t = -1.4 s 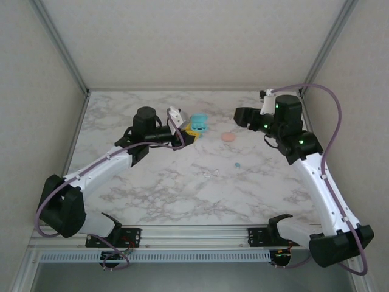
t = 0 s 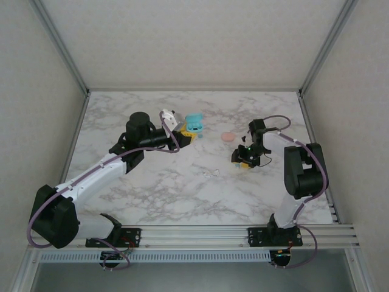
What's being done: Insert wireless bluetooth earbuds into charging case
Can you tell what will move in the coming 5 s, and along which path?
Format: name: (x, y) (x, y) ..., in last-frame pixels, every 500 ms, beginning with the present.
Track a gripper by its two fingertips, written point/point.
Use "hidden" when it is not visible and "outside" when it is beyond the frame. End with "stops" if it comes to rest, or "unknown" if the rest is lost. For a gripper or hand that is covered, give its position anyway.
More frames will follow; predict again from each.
blue earbud: (238, 165) (235, 165) (233, 166) (231, 167) (231, 167) (231, 167) (231, 167) (229, 162) (222, 150) (214, 138) (210, 132)
robot's right gripper: (232, 162)/(239, 164) (231, 163)/(237, 165) (229, 163)/(235, 165) (228, 161)/(234, 163) (228, 164)/(233, 164) (226, 165)/(231, 164) (226, 166)/(231, 166) (228, 166)/(230, 165) (220, 143)/(222, 143) (211, 132)/(212, 133) (211, 130)/(212, 131)

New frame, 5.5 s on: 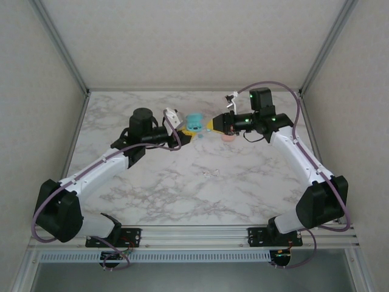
blue charging case: (194, 123) (196, 124) (197, 124) (197, 124) (198, 124) (197, 124) (197, 124) (197, 123) (194, 123) (189, 123) (184, 123)
blue earbud: (208, 130) (205, 128) (202, 127) (202, 128) (202, 128) (202, 128) (201, 128) (201, 128) (198, 128) (193, 128) (189, 127)
robot's left gripper: (192, 126)/(195, 133) (195, 127)/(197, 134) (195, 128)/(198, 135) (196, 129)/(198, 135) (196, 129)/(198, 135) (196, 128)/(198, 134) (196, 128)/(198, 134) (195, 127)/(198, 134) (195, 126)/(198, 133) (187, 127)/(190, 134) (182, 126)/(186, 133)
robot's right gripper: (207, 127)/(208, 127) (202, 124)/(203, 124) (201, 123)/(202, 123) (201, 124)/(202, 124) (201, 124)/(203, 124) (200, 123)/(202, 124) (199, 123)/(202, 123) (199, 122)/(204, 122) (203, 117)/(208, 117) (214, 117)/(220, 119) (201, 122)/(208, 124)

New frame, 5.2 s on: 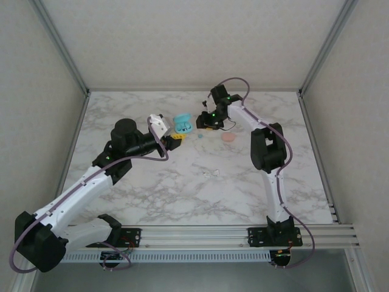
blue charging case: (183, 123) (181, 124) (181, 125) (181, 125) (182, 125) (182, 125) (182, 125) (182, 125) (183, 126) (187, 127) (194, 126)
blue earbud: (187, 127) (185, 128) (185, 128) (186, 129) (186, 129) (186, 129) (186, 129) (187, 129) (187, 130) (191, 130) (198, 129)
blue earbud: (200, 136) (200, 136) (199, 137) (199, 139) (198, 139) (198, 139) (199, 139) (199, 140) (201, 142) (213, 132) (215, 125)
robot's left gripper: (181, 127)/(184, 134) (179, 128)/(183, 135) (179, 128)/(183, 135) (180, 129)/(183, 136) (180, 129)/(184, 136) (180, 129)/(184, 136) (180, 129)/(183, 136) (180, 129)/(183, 136) (180, 129)/(184, 136) (185, 130)/(188, 136) (191, 129)/(194, 135)
robot's right gripper: (197, 127)/(203, 127) (193, 128)/(199, 128) (193, 131)/(198, 131) (194, 139)/(199, 138) (197, 138)/(202, 137) (194, 136)/(200, 136) (194, 138)/(199, 138) (196, 138)/(199, 138) (197, 141)/(200, 140) (209, 129)/(211, 129) (213, 119)/(215, 120)

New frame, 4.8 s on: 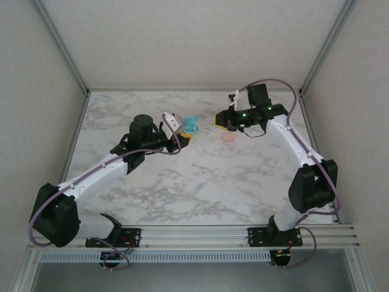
blue charging case: (191, 126) (199, 126) (203, 127) stops
blue earbud: (195, 129) (203, 130) (207, 130) (208, 129) (208, 128) (208, 128) hidden hidden hidden hidden hidden
blue earbud: (215, 127) (215, 122) (204, 126) (202, 126) stops
robot's left gripper: (188, 129)/(192, 135) (196, 130)/(199, 136) (201, 130)/(204, 136) (202, 129)/(205, 135) (202, 127)/(205, 133) stops
robot's right gripper: (212, 123)/(214, 124) (213, 117)/(214, 118) (202, 122)/(204, 123) (199, 121)/(201, 122) (199, 120)/(201, 121) (197, 121)/(200, 122) (197, 120)/(199, 121) (196, 120)/(199, 121) (196, 120)/(199, 121) stops

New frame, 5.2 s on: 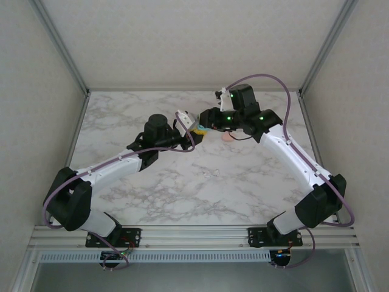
blue charging case: (203, 123) (204, 125) (204, 127) (205, 126) (205, 124) (204, 121) (205, 122) (213, 125) (209, 139) stops
robot's left gripper: (202, 126)/(206, 132) (202, 125)/(205, 131) (202, 130)/(205, 136) (202, 126)/(205, 133) (204, 123)/(207, 130) (204, 122)/(207, 128) (202, 120)/(207, 130) (183, 118)/(193, 130) (151, 111)/(172, 118) (141, 115)/(163, 116) (121, 133)/(143, 126)
robot's right gripper: (198, 120)/(203, 121) (205, 114)/(211, 114) (205, 104)/(212, 106) (203, 115)/(210, 117) (206, 118)/(210, 123) (206, 121)/(207, 124) (206, 122)/(207, 124) (212, 124)/(215, 126) (206, 137)/(209, 140) (204, 137)/(211, 141) (209, 134)/(219, 137)

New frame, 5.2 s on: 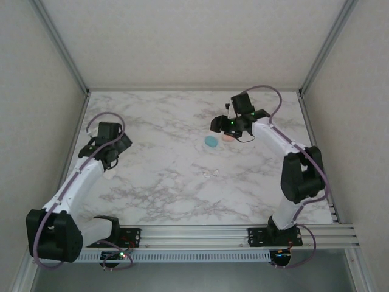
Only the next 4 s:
white charging case: (109, 173) (109, 173) (109, 173) (110, 172) hidden hidden hidden (178, 162) (178, 162)
robot's left gripper: (102, 152)/(123, 140) (98, 180)/(113, 165) (105, 180)/(118, 168) (107, 178)/(116, 169) (131, 161)/(142, 156) (171, 162)/(182, 162) (173, 162)/(186, 163) (154, 153)/(171, 150) (123, 152)/(140, 143)
robot's right gripper: (211, 128)/(222, 131) (213, 130)/(224, 133) (213, 131)/(224, 134) (212, 132)/(224, 135) (213, 134)/(224, 137) (219, 137)/(230, 141) (216, 137)/(226, 140) (202, 146)/(211, 142) (184, 165)/(186, 154)

